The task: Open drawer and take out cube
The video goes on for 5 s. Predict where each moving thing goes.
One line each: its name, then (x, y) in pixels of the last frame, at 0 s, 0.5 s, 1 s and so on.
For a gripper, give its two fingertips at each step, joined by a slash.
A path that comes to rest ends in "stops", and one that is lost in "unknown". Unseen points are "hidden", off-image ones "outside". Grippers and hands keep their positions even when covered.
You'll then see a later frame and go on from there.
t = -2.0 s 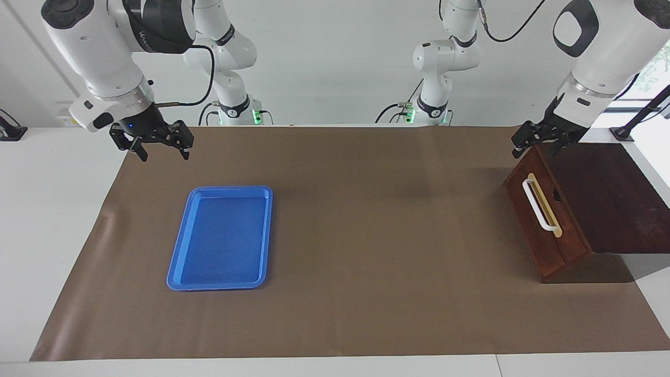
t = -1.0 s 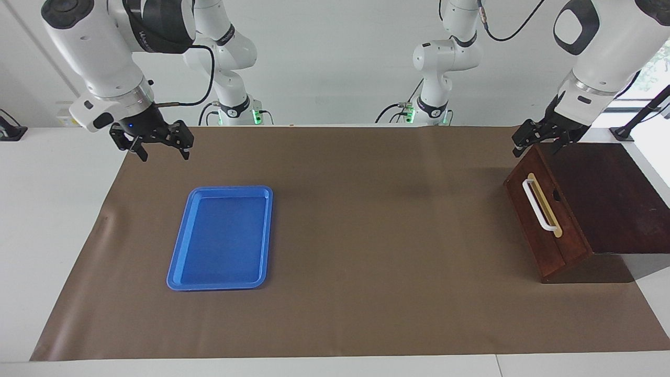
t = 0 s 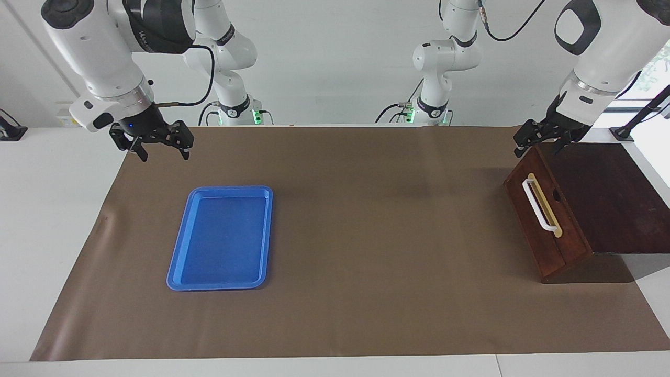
wooden drawer with white handle: (579, 208) (579, 208) (579, 208) (579, 208) (579, 208) (579, 208) (579, 208) (577, 208) (572, 208) (557, 209) (543, 209)
robot's left gripper: (520, 154)/(553, 152) (520, 154)/(553, 152) (519, 162)/(552, 158) (499, 185)/(533, 181) (501, 201)/(535, 196) (504, 204)/(537, 199) (504, 206)/(536, 202) (502, 211)/(534, 205) (495, 212)/(526, 206) (480, 212)/(512, 207) (466, 211)/(498, 207)
robot's right gripper: (147, 158)/(185, 157) (145, 158)/(183, 157) (144, 159)/(183, 156) (146, 157)/(183, 160) (165, 152)/(187, 172) (202, 149)/(207, 176) (226, 153)/(227, 181) (243, 162)/(242, 191) (275, 185)/(279, 214) (306, 206)/(310, 237) (312, 206)/(316, 237)

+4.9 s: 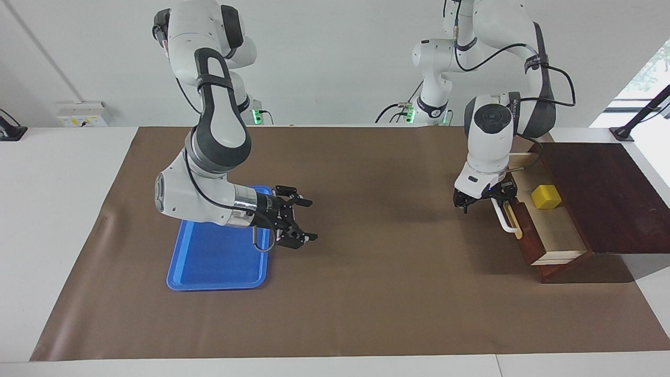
wooden drawer with white handle: (544, 209) (538, 209) (530, 210) (526, 211) stops
yellow cube: (546, 197) (539, 197) (531, 198) (526, 199) stops
robot's left gripper: (467, 211)/(499, 207) (456, 211)/(488, 207) (448, 211)/(480, 206) (443, 210)/(474, 206) (442, 210)/(473, 205) (444, 209)/(476, 203) (451, 202)/(483, 195) (499, 198)/(527, 186) (524, 197)/(551, 183) (532, 204)/(541, 180) (532, 209)/(529, 182)

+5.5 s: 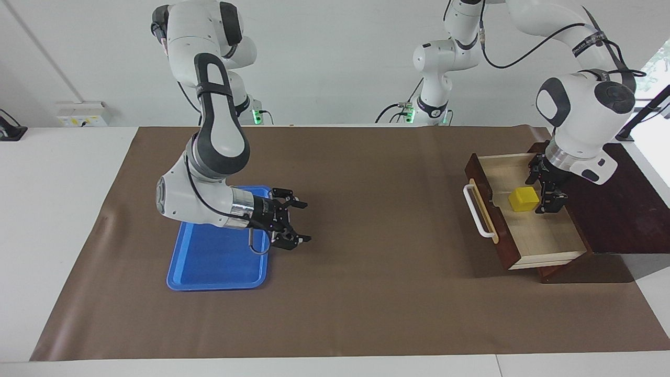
yellow cube: (523, 199) (523, 199) (523, 198) (527, 196) (524, 185) (485, 183) (433, 187) (392, 195) (371, 201) (358, 207) (358, 207)
robot's left gripper: (539, 212)/(529, 185) (534, 211)/(524, 185) (532, 208)/(521, 184) (532, 205)/(525, 190) (542, 192)/(534, 176) (482, 192)/(475, 176) (430, 194)/(425, 178) (395, 204)/(391, 188) (380, 209)/(376, 193) (364, 215)/(360, 200) (364, 216)/(360, 200)
robot's right gripper: (306, 207)/(309, 238) (309, 205)/(313, 235) (309, 205)/(313, 235) (309, 205)/(313, 235) (308, 205)/(312, 236) (308, 205)/(312, 236) (308, 205)/(312, 235) (312, 203)/(317, 233) (317, 201)/(325, 228) (319, 200)/(327, 228) (327, 201)/(334, 229)

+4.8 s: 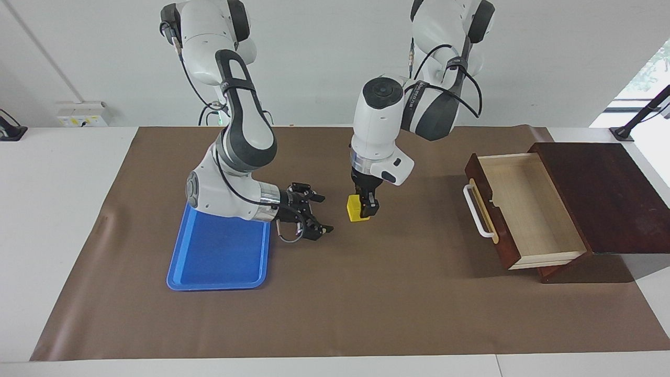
robot's right gripper: (323, 201)/(331, 229) (329, 201)/(336, 229) (334, 198)/(341, 226) (338, 198)/(346, 226) (340, 197)/(348, 224) (340, 197)/(348, 225) (340, 198)/(348, 225) (343, 203)/(349, 223) stops

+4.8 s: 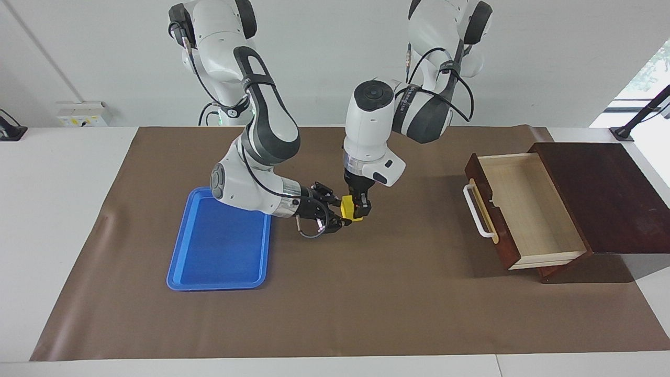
wooden drawer with white handle: (524, 212) (524, 212) (524, 212) (524, 212) (524, 212) (524, 212) (524, 212) (524, 212) (535, 211) (550, 209) (566, 208)
yellow cube: (352, 208) (352, 208) (353, 208) (354, 207) (344, 210) (315, 220) (261, 222) (224, 220) stops
robot's left gripper: (358, 216)/(353, 201) (358, 216)/(353, 201) (358, 216)/(353, 200) (361, 220)/(353, 194) (394, 218)/(383, 190) (447, 224)/(435, 195) (487, 224)/(475, 195) (490, 223)/(478, 195) (502, 222)/(492, 194) (524, 221)/(513, 193) (547, 221)/(533, 193)
robot's right gripper: (345, 206)/(349, 222) (345, 206)/(349, 222) (345, 206)/(349, 222) (347, 205)/(351, 221) (346, 206)/(350, 222) (310, 218)/(312, 235) (259, 222)/(260, 237) (222, 219)/(221, 234) stops

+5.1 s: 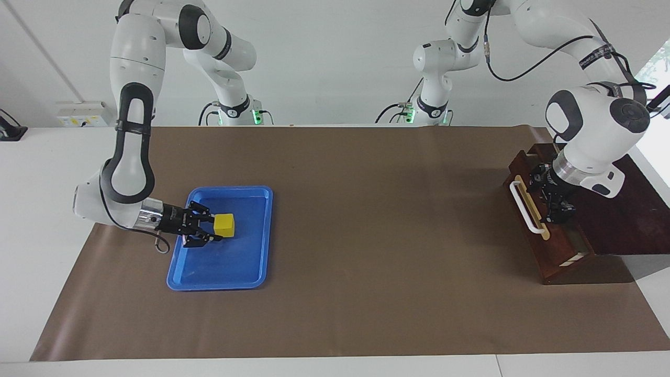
robot's left gripper: (548, 221)/(534, 193) (553, 220)/(542, 192) (554, 220)/(543, 192) (555, 219)/(543, 191) (559, 219)/(546, 191) (558, 218)/(546, 190) (565, 204)/(554, 175) (546, 187)/(552, 162) (508, 172)/(538, 164) (506, 155)/(537, 151) (508, 153)/(539, 149)
robot's right gripper: (222, 224)/(221, 238) (222, 227)/(221, 242) (227, 226)/(227, 241) (225, 226)/(225, 240) (224, 224)/(224, 242) (220, 219)/(220, 245) (211, 204)/(216, 229) (197, 175)/(211, 196) (194, 143)/(221, 152) (173, 147)/(209, 148) (164, 150)/(200, 150)

